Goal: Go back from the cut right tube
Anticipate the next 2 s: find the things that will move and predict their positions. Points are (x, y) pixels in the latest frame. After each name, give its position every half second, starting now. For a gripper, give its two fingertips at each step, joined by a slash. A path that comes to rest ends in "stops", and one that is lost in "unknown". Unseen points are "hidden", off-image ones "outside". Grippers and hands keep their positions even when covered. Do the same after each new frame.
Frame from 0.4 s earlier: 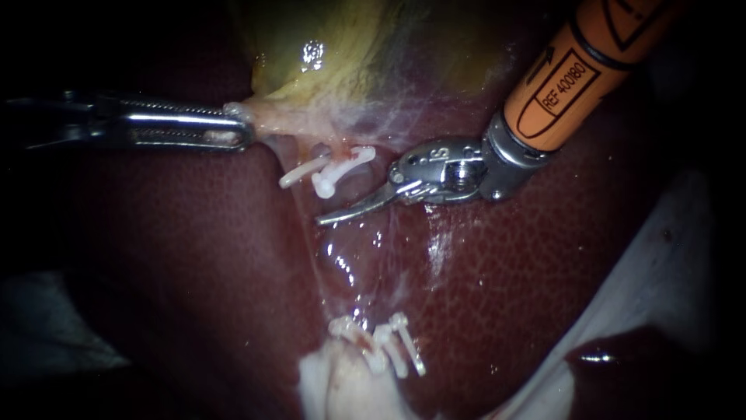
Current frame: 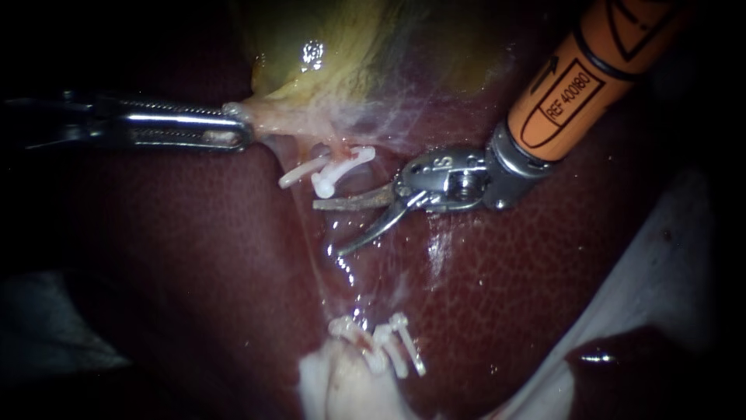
left gripper (forceps): (249, 119)/(247, 141) (246, 119)/(244, 141) (263, 130)/(260, 151) (279, 141)/(276, 161) (296, 152)/(293, 170)
right gripper (scissors): (314, 204)/(339, 254) (356, 228)/(378, 279) (392, 223)/(408, 279) (429, 219)/(438, 279) (465, 215)/(467, 279)

